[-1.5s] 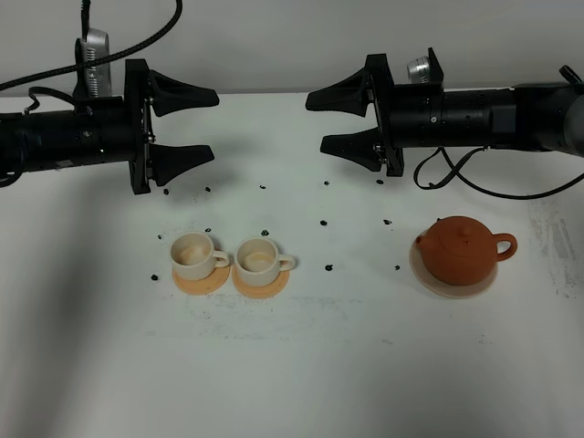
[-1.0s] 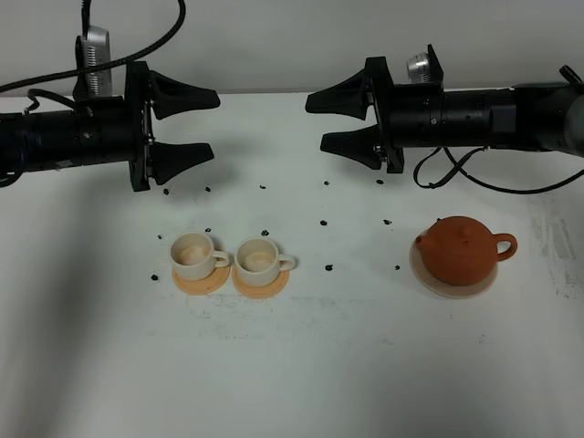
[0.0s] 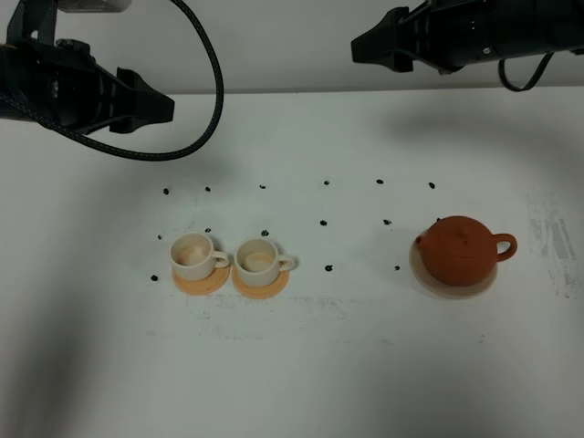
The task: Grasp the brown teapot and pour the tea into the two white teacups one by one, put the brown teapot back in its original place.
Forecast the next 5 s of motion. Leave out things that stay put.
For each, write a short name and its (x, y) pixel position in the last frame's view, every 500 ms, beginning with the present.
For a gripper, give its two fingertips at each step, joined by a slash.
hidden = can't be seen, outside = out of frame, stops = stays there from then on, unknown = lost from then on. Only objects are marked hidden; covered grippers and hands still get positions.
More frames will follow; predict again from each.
left gripper: (173, 109)/(151, 116) (133, 138)/(114, 160) (94, 166)/(77, 204) (71, 182)/(57, 228) outside outside outside outside outside outside outside
right gripper: (352, 51)/(389, 64) (417, 70)/(453, 107) (482, 88)/(517, 149) (520, 102)/(553, 176) (517, 113)/(545, 181) (494, 132)/(513, 181) (479, 145)/(489, 181) (475, 150)/(482, 182) (474, 151)/(481, 181) (473, 163)/(479, 168) (472, 173)/(479, 155)

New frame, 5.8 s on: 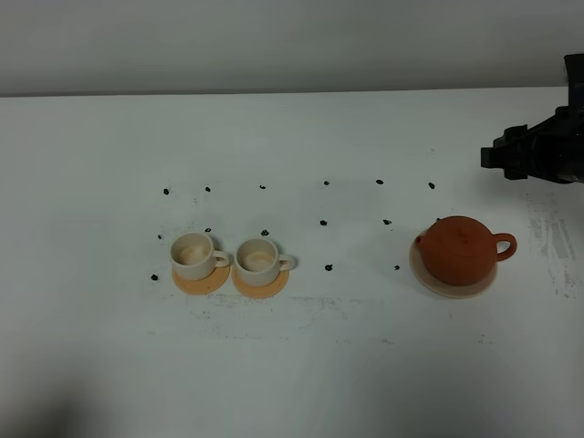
right gripper: (482, 158)/(495, 151) (519, 165)/(534, 168) (539, 175)/(555, 176) (524, 192)/(539, 194) (513, 201)/(528, 205) (503, 208)/(518, 214) (492, 215)/(508, 223) (489, 219)/(504, 228) (488, 221)/(502, 232) (496, 223)/(510, 232) (506, 224)/(521, 232)

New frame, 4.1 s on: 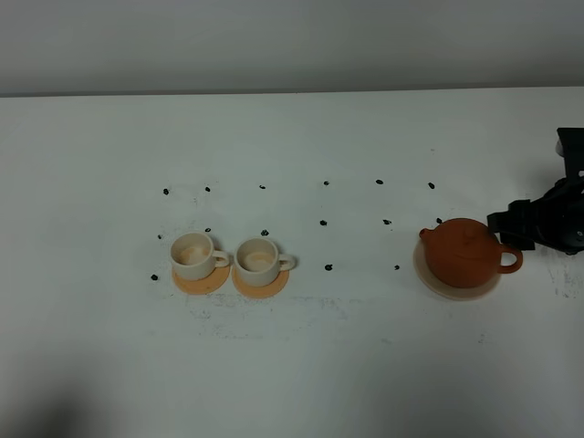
right gripper: (488, 222)/(502, 233) (498, 223)/(513, 232) (509, 224)/(524, 232) (512, 229)/(527, 237) (507, 237)/(521, 244) (504, 246)/(516, 252) (502, 251)/(513, 259) (498, 254)/(509, 264) (494, 257)/(505, 268) (490, 260)/(498, 274) (493, 256)/(503, 269)

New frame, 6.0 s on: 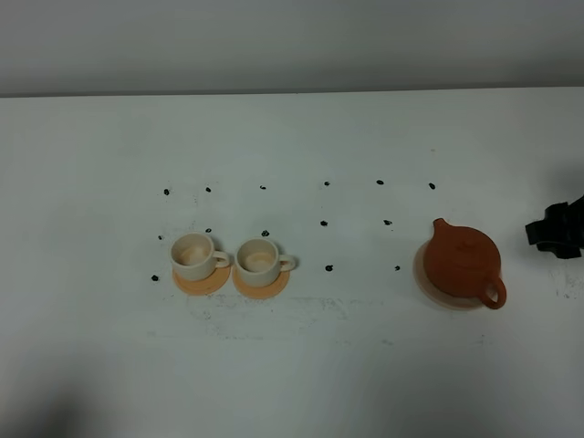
right gripper: (527, 234)/(538, 241) (521, 259)/(536, 261) (506, 277)/(522, 277) (492, 284)/(508, 283) (489, 287)/(504, 287) (487, 289)/(502, 290) (483, 290)/(498, 291) (479, 290)/(493, 292) (475, 290)/(489, 293) (482, 284)/(496, 287) (470, 233)/(482, 243)

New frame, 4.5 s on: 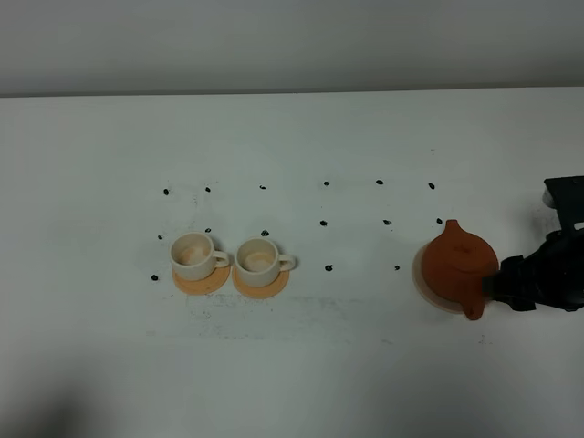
right gripper: (483, 286)/(496, 289) (471, 235)/(483, 244) (430, 239)/(445, 250) (444, 246)/(461, 258) (448, 257)/(464, 268) (446, 267)/(463, 277) (441, 276)/(460, 283) (435, 278)/(455, 284) (437, 279)/(457, 285) (437, 279)/(458, 285) (442, 285)/(465, 288)

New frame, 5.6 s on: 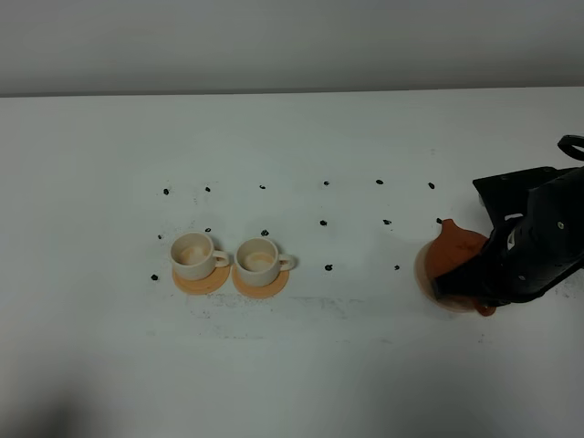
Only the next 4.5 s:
brown teapot: (464, 265) (464, 264) (464, 259) (464, 242) (417, 228) (369, 214) (353, 217) (343, 223) (330, 219) (320, 207)
right gripper: (447, 291)/(472, 291) (458, 296)/(480, 293) (465, 293)/(484, 288) (474, 282)/(489, 276) (431, 268)/(446, 259) (388, 253)/(402, 242) (377, 253)/(390, 241) (372, 254)/(384, 242) (364, 246)/(374, 233) (354, 233)/(364, 220)

